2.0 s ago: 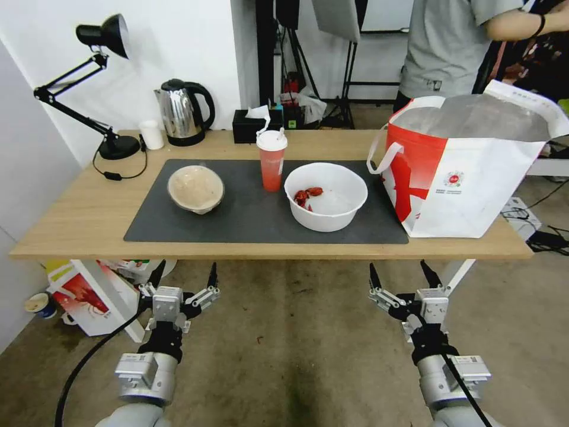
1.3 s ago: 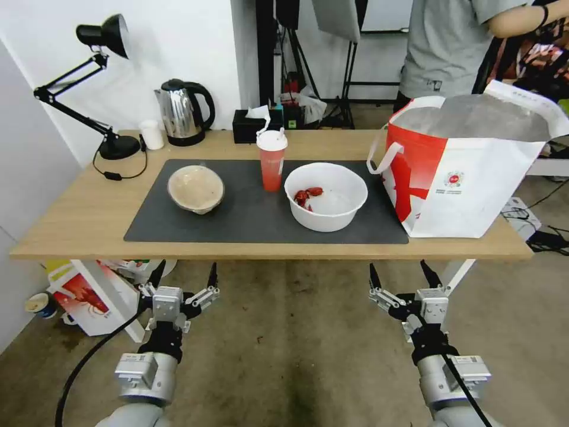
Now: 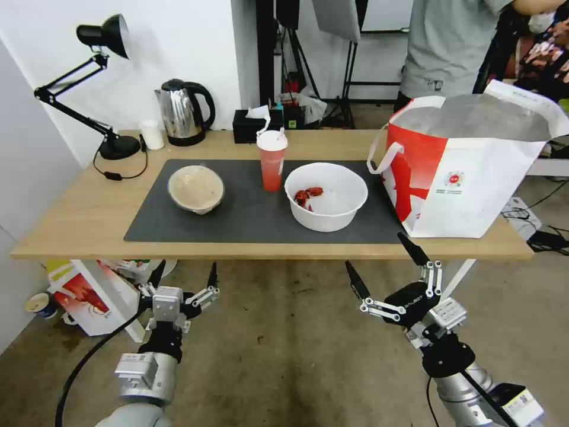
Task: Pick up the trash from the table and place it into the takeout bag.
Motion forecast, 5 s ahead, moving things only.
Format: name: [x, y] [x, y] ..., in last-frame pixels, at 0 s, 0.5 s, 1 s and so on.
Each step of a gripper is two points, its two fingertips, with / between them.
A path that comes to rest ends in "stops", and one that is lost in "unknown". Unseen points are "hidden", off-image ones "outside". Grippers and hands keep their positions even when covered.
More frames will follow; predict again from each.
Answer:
robot's right gripper: [397, 235]/[347, 262] [413, 223]/[363, 252] [412, 218]/[366, 247] [406, 178]/[367, 208] [387, 173]/[352, 207] [378, 164]/[350, 202] [369, 182]/[351, 225] [365, 192]/[353, 237] [351, 219]/[350, 264] [330, 199]/[330, 240] [329, 156]/[327, 193]

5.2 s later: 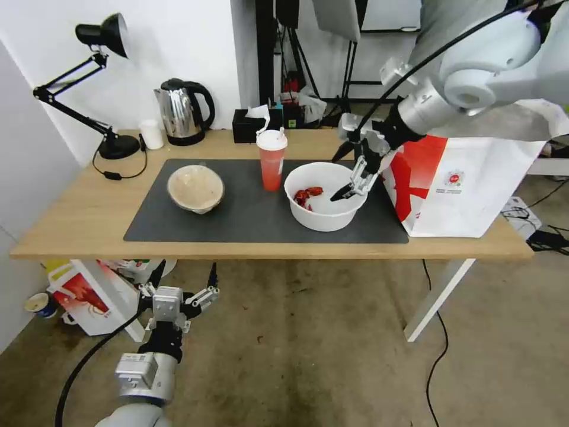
robot's right gripper: [333, 161]/[331, 198] [347, 177]/[345, 215] [348, 191]/[347, 228] [346, 185]/[344, 219] [344, 190]/[343, 222] [337, 200]/[337, 231] [328, 208]/[327, 237] [326, 206]/[325, 234] [322, 209]/[321, 236] [323, 218]/[322, 231] [323, 227]/[323, 227]

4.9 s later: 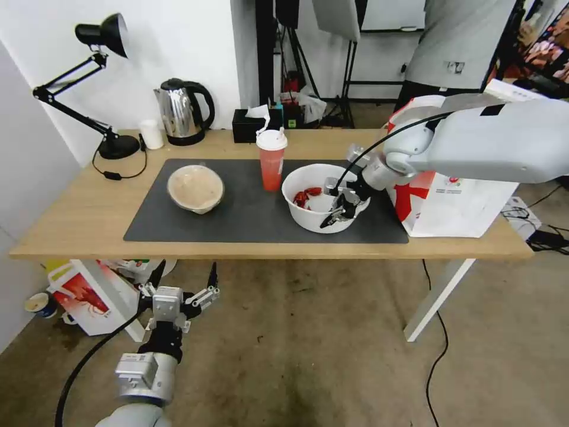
white plastic bowl with red food scraps: [325, 197] [331, 199] [331, 195] [317, 178] [314, 152] [323, 126] [349, 92] [394, 65] [421, 68] [443, 77] [459, 84]
robot's right gripper: [323, 226]/[323, 226] [326, 227]/[326, 227] [329, 217]/[329, 217] [309, 198]/[309, 198] [303, 185]/[303, 186] [305, 172]/[305, 172] [332, 130]/[332, 130] [392, 87]/[392, 87] [406, 100]/[406, 100] [434, 104]/[434, 105] [450, 109]/[450, 109]

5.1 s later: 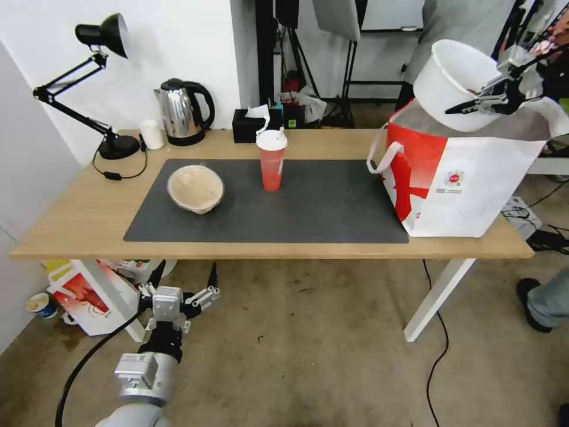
white plastic bowl with red food scraps: [461, 85] [448, 117] [440, 156] [446, 159] stops
robot's right gripper: [450, 111]/[450, 111] [444, 114]/[442, 117] [443, 103]/[434, 125] [445, 80]/[424, 114] [460, 52]/[419, 81] [477, 56]/[428, 80] [490, 100]/[436, 120] [536, 155]/[472, 158] [508, 204]/[446, 202] [461, 234]/[403, 236] [441, 248]/[386, 250]

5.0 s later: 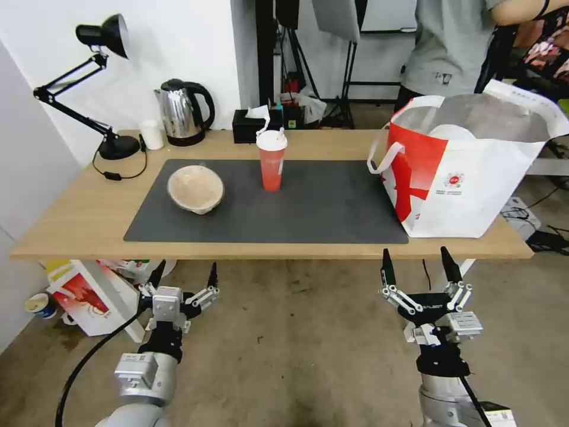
robot's right gripper: [441, 248]/[386, 250] [436, 250]/[381, 252] [434, 235]/[379, 239] [448, 185]/[396, 198] [417, 163]/[378, 178] [378, 163]/[345, 177] [355, 166]/[325, 178] [332, 164]/[303, 175] [319, 168]/[291, 178] [311, 169]/[283, 180] [310, 159]/[282, 171]

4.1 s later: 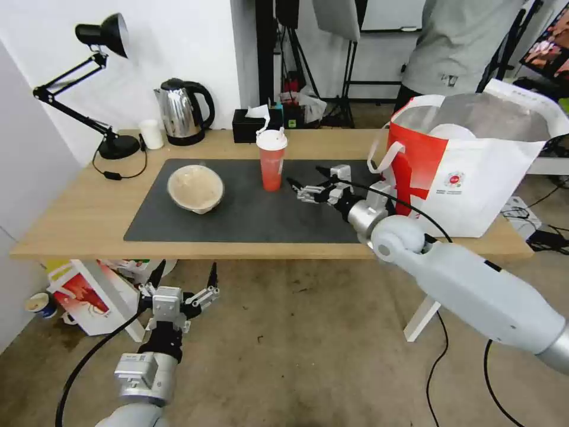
robot's right gripper: [317, 168]/[289, 178] [311, 167]/[284, 178] [309, 158]/[282, 169] [303, 156]/[276, 167] [296, 156]/[270, 166] [290, 159]/[263, 170] [285, 153]/[259, 163] [286, 151]/[260, 160] [284, 152]/[258, 162] [287, 152]/[261, 161] [291, 154]/[265, 162]

